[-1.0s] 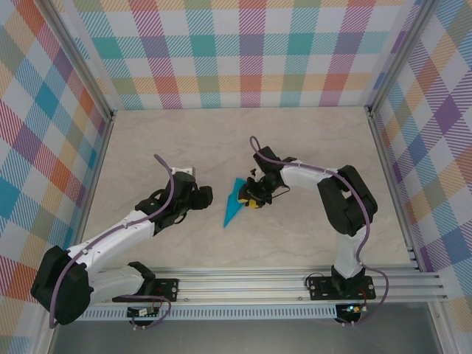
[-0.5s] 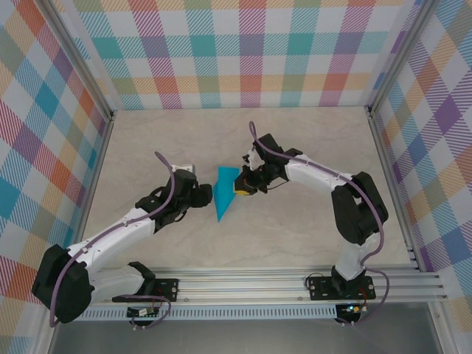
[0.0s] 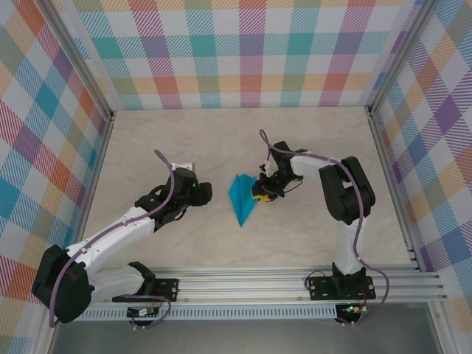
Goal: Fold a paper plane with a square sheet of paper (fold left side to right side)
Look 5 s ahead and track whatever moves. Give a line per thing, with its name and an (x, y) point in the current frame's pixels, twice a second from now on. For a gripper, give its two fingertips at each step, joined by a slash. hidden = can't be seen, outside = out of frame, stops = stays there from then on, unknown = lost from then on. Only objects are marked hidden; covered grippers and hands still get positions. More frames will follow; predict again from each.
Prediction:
blue paper plane: (244, 197) (244, 197) (244, 197) (246, 180) (250, 158) stops
robot's left gripper: (185, 188)/(206, 187) (186, 187)/(208, 186) (183, 186)/(209, 186) (183, 186)/(209, 186) (184, 187)/(210, 187) (184, 188)/(210, 187) (180, 183)/(206, 181) (142, 169)/(170, 161) (136, 182)/(163, 178) (153, 181)/(177, 180) (150, 175)/(175, 173)
robot's right gripper: (252, 199)/(256, 200) (252, 195)/(265, 197) (239, 209)/(250, 208) (245, 201)/(245, 201) (252, 164)/(252, 164) (251, 169)/(257, 168) (258, 159)/(275, 157) (302, 175)/(330, 175) (308, 171)/(333, 171) (311, 172)/(335, 172) (310, 169)/(334, 168)

